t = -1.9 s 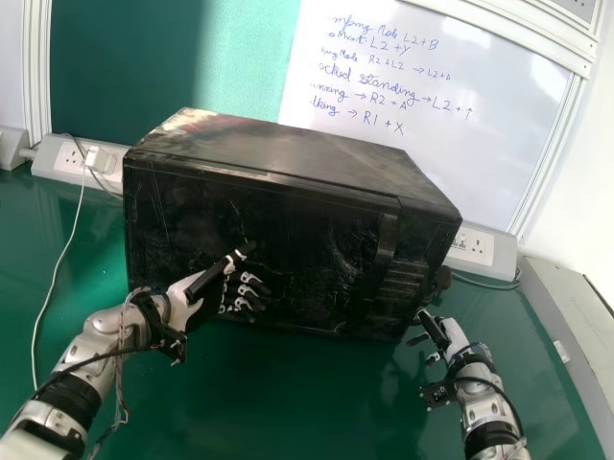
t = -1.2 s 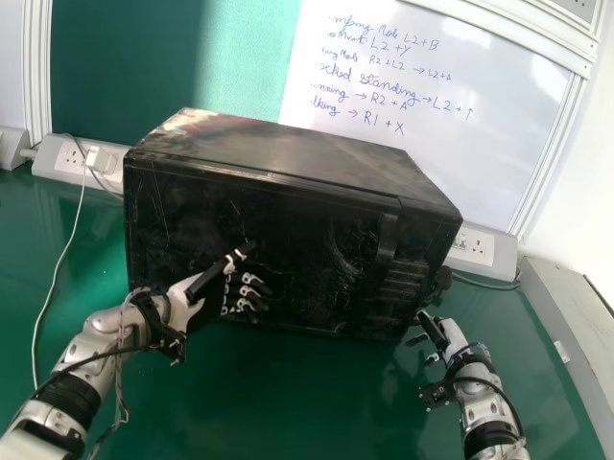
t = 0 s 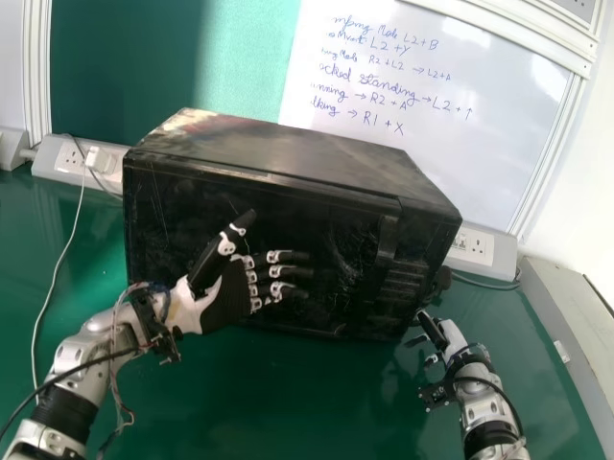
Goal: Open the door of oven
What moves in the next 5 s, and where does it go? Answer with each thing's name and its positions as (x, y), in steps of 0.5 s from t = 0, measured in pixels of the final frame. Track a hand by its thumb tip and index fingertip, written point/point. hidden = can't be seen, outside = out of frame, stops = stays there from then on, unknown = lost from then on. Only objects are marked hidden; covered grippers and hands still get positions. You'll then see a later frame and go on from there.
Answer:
left robot hand: (254, 212)/(310, 257) (246, 207)/(312, 246) (242, 205)/(313, 240) (242, 209)/(312, 242) (242, 212)/(312, 244) (257, 213)/(313, 242) (265, 214)/(312, 243) (277, 216)/(316, 246) (295, 218)/(325, 251) (312, 222)/(336, 256) (327, 227)/(348, 260)

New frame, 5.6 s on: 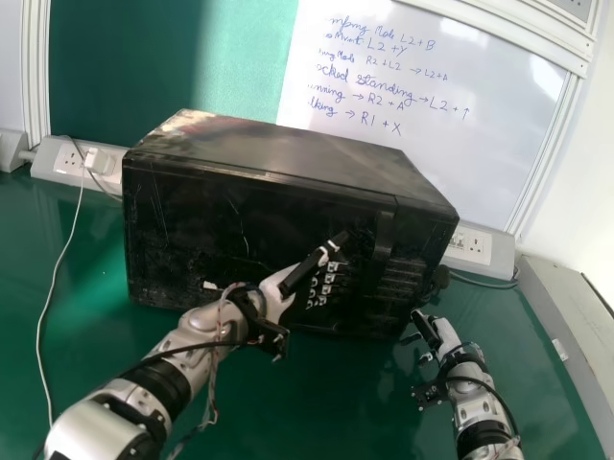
left robot hand: (346, 233)/(362, 265) (361, 232)/(370, 267) (376, 232)/(378, 268) (388, 233)/(384, 269) (391, 235)/(387, 270) (402, 241)/(393, 275) (399, 237)/(396, 276) (397, 234)/(399, 278) stops

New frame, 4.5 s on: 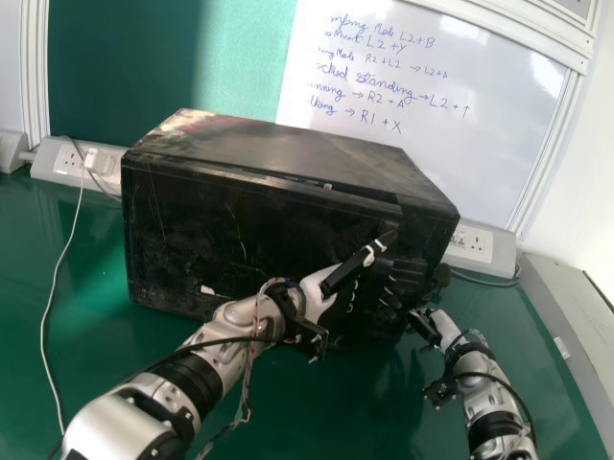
black oven door: (255, 250) (253, 249) (253, 248) (254, 249) (255, 251) (256, 257) (256, 263) (250, 266) (243, 267) (235, 268) (220, 268)
left robot hand: (396, 232)/(399, 283) (394, 230)/(396, 282) (394, 230)/(397, 281) (395, 232)/(398, 284) (396, 239)/(401, 294) (393, 251)/(400, 311) (389, 269)/(396, 336) (375, 281)/(383, 352) (361, 286)/(368, 361) (342, 293)/(347, 370) (300, 294)/(304, 370)
right robot hand: (408, 312)/(402, 332) (414, 307)/(392, 334) (421, 302)/(403, 333) (426, 300)/(407, 335) (433, 300)/(414, 336) stops

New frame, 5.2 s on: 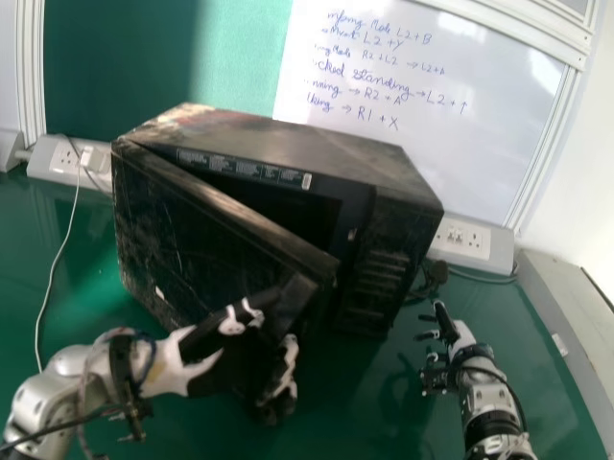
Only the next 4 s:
black oven door: (213, 268) (201, 269) (189, 270) (175, 271) (159, 272) (141, 271) (113, 267) (106, 262) (94, 257)
black microwave oven: (272, 216) (272, 215) (272, 214) (272, 213) (274, 212) (274, 212) (274, 215) (308, 223) (333, 230)
left robot hand: (278, 292)/(282, 368) (241, 286)/(245, 368) (203, 279)/(208, 369) (159, 263)/(166, 360) (112, 243)/(123, 350) (67, 223)/(81, 334) (31, 196)/(46, 299) outside outside
right robot hand: (437, 302)/(414, 338) (437, 302)/(415, 339) (437, 302)/(415, 339) (438, 302)/(416, 340) (439, 303)/(417, 340) (441, 304)/(418, 340) (442, 304)/(419, 339) (451, 306)/(428, 342) (463, 312)/(440, 346)

